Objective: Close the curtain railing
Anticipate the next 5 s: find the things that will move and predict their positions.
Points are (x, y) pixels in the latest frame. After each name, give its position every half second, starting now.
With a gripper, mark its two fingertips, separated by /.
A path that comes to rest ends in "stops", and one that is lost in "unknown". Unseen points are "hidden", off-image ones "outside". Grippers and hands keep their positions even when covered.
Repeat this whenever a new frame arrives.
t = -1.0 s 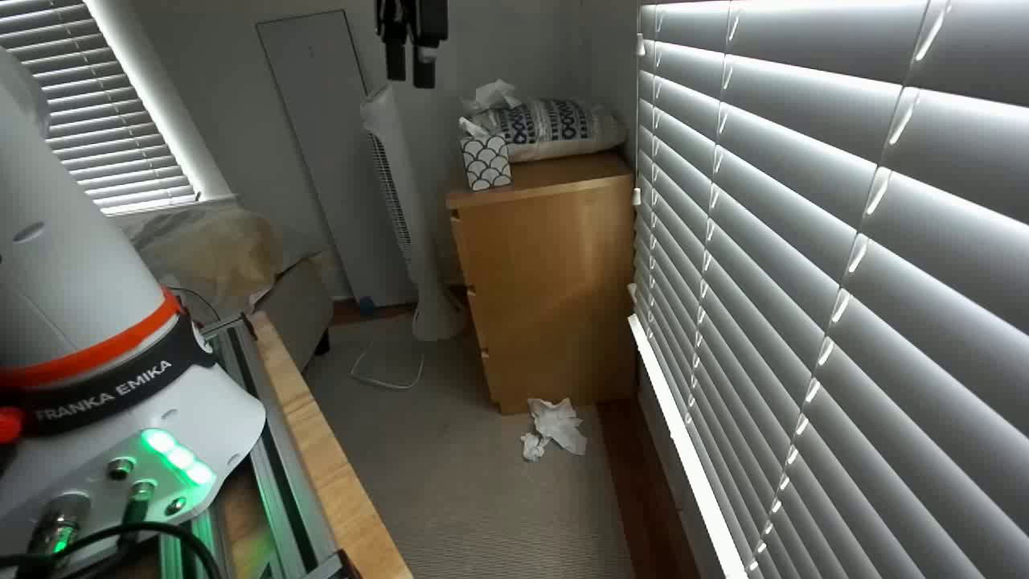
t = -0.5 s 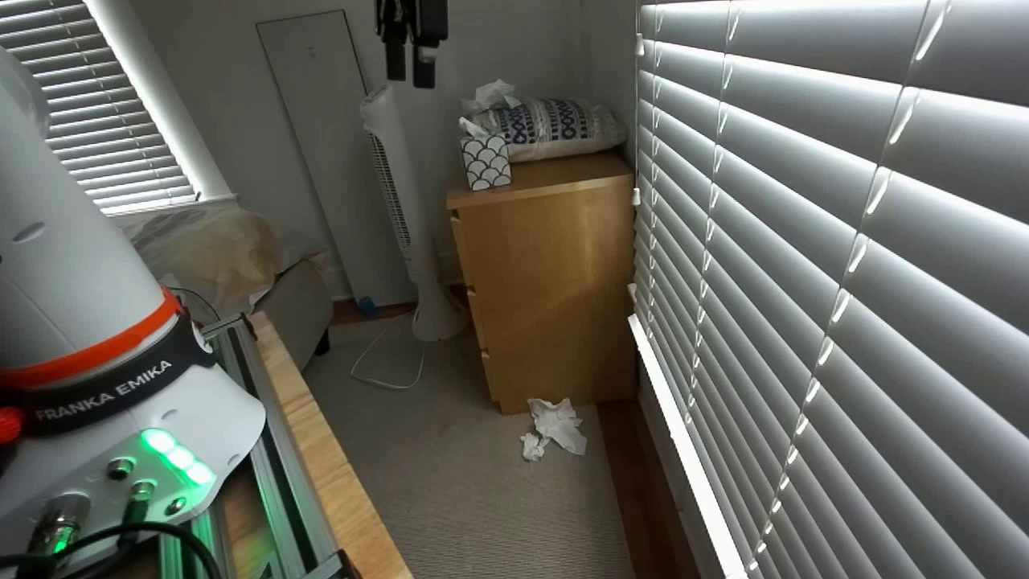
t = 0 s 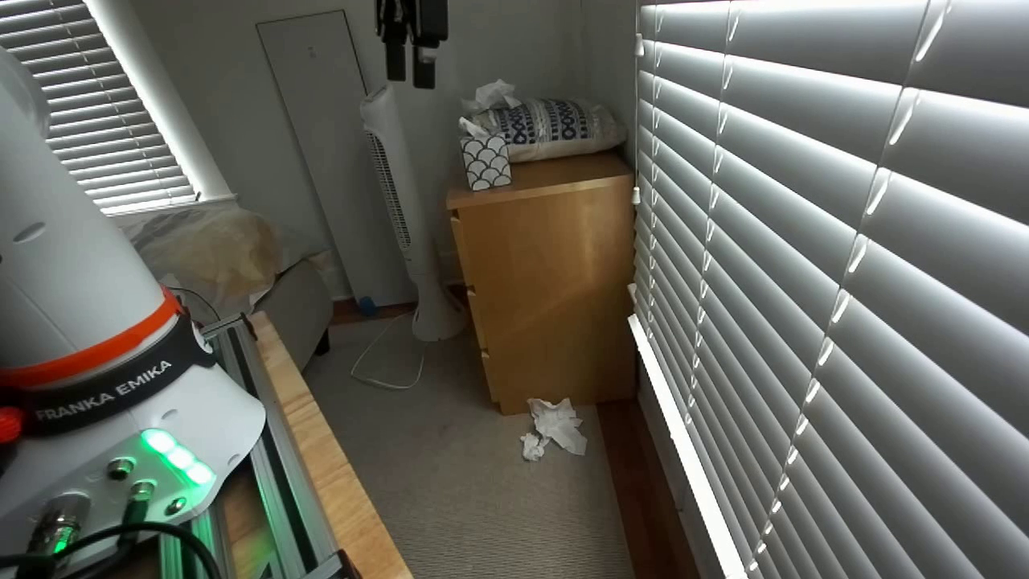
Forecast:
blind pull cord with white tassel: (640, 35) (640, 35) (640, 35) (640, 35) (640, 35) (640, 35) (640, 35) (640, 35) (637, 41) (634, 46) (625, 61)
black robot gripper: (396, 80)/(424, 87) (451, 73)/(492, 75) (505, 65)/(559, 63) (553, 59)/(607, 55) (570, 58)/(625, 53) (575, 58)/(630, 53) (592, 58)/(635, 54) (613, 58)/(641, 56) (617, 70)/(638, 70) (620, 84)/(633, 84) (609, 111)/(620, 111)

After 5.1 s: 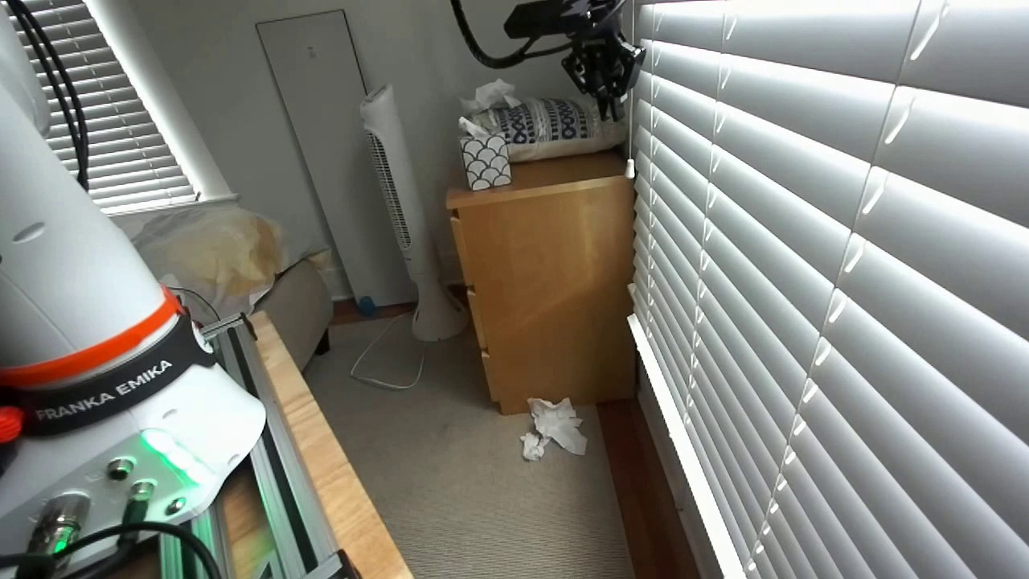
blind pull cord with white tassel: (622, 66) (614, 87) (609, 106) (608, 118) (609, 122) (611, 122) (621, 129) (628, 132) stops
black robot gripper: (605, 121)/(616, 121) (593, 159)/(603, 159) (589, 204)/(598, 206) (590, 227)/(600, 229) (590, 235)/(600, 236) (593, 233)/(603, 235) (606, 246)/(616, 248) (614, 252)/(623, 254) (588, 238)/(609, 243) (559, 222)/(594, 231) (527, 205)/(572, 214)

